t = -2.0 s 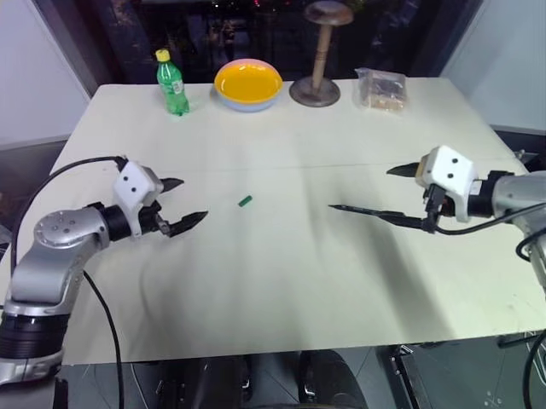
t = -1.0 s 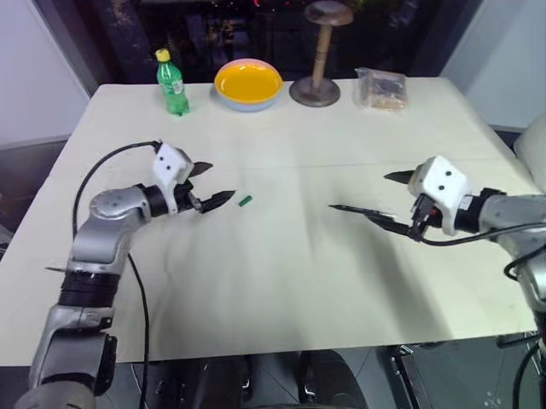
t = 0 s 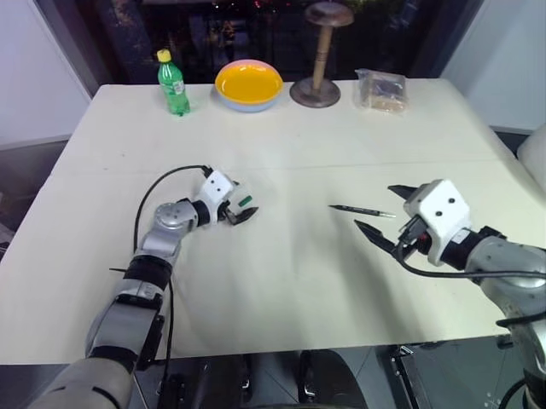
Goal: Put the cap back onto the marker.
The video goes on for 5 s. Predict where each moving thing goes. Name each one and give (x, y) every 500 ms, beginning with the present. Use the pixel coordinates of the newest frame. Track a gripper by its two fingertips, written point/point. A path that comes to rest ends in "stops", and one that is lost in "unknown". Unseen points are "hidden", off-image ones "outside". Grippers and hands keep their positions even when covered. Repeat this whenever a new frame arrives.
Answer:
green marker cap: (245, 201) (245, 201) (242, 201) (232, 198) (227, 189) (217, 189) (225, 189) (233, 188) (245, 196) (251, 200) (255, 199)
black marker: (361, 210) (361, 210) (361, 210) (361, 210) (361, 210) (360, 210) (356, 208) (353, 206) (345, 199) (330, 198) (318, 198)
left gripper: (239, 183)/(259, 207) (236, 187)/(255, 207) (247, 197)/(249, 200) (236, 193)/(238, 198) (230, 185)/(233, 191) (221, 185)/(223, 191) (228, 185)/(231, 191) (236, 184)/(239, 191) (248, 192)/(250, 199) (254, 195)/(256, 203) (259, 195)/(260, 202)
right gripper: (387, 187)/(354, 220) (387, 186)/(353, 218) (389, 189)/(356, 222) (387, 182)/(362, 214) (365, 186)/(353, 214) (349, 192)/(340, 219) (344, 195)/(338, 214) (339, 198)/(336, 208) (331, 195)/(330, 201) (316, 194)/(315, 200) (305, 194)/(305, 201)

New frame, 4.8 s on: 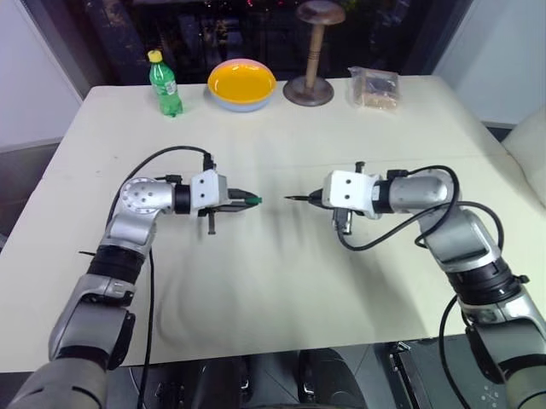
green marker cap: (253, 200) (258, 197) (261, 198) (262, 201) (259, 200) (259, 201) (261, 200) (261, 200) (260, 204) stops
black marker: (322, 199) (314, 198) (309, 198) (309, 198) (308, 200) stops
right gripper: (308, 194)/(308, 201) (300, 194)/(300, 201) (296, 193)/(296, 201) (295, 194)/(295, 202) (295, 196)/(295, 203) (294, 196)/(294, 204) stops

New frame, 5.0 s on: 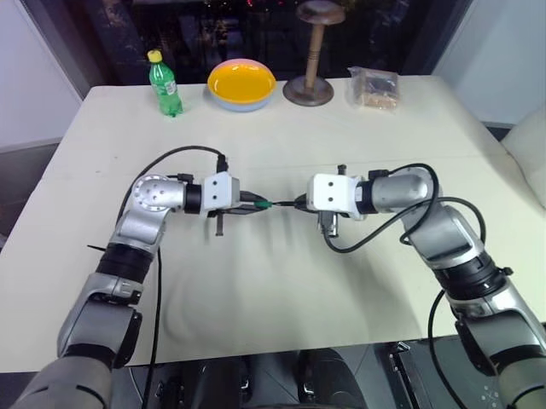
green marker cap: (264, 204) (265, 205) (266, 206) (265, 205) (264, 205) (264, 205) (264, 208) (292, 181) (340, 183) (393, 194) (425, 200)
black marker: (306, 204) (301, 205) (297, 207) (295, 206) (294, 206) (293, 206) (295, 207) (319, 190) (364, 199) (412, 215) (442, 224)
left gripper: (267, 200)/(268, 208) (269, 201)/(270, 209) (270, 202)/(270, 210) (270, 202)/(270, 209) (269, 201)/(269, 208) (269, 202)/(269, 209) (262, 188)/(267, 217) (244, 175)/(258, 207) (247, 173)/(262, 206) (255, 173)/(269, 209) (257, 169)/(272, 205)
right gripper: (293, 200)/(293, 207) (290, 201)/(290, 209) (288, 202)/(288, 210) (286, 202)/(286, 209) (284, 202)/(284, 209) (283, 203)/(283, 210) (285, 203)/(285, 210) (312, 185)/(310, 191) (357, 189)/(353, 195) (405, 202)/(401, 206) (435, 209)/(430, 213)

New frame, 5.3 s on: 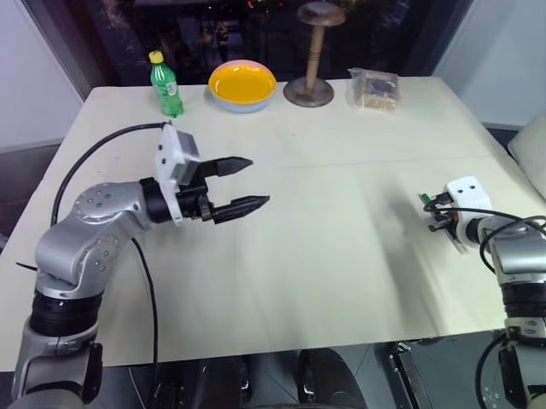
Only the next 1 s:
right gripper: (437, 209)/(433, 213) (437, 199)/(432, 217) (432, 199)/(421, 222)

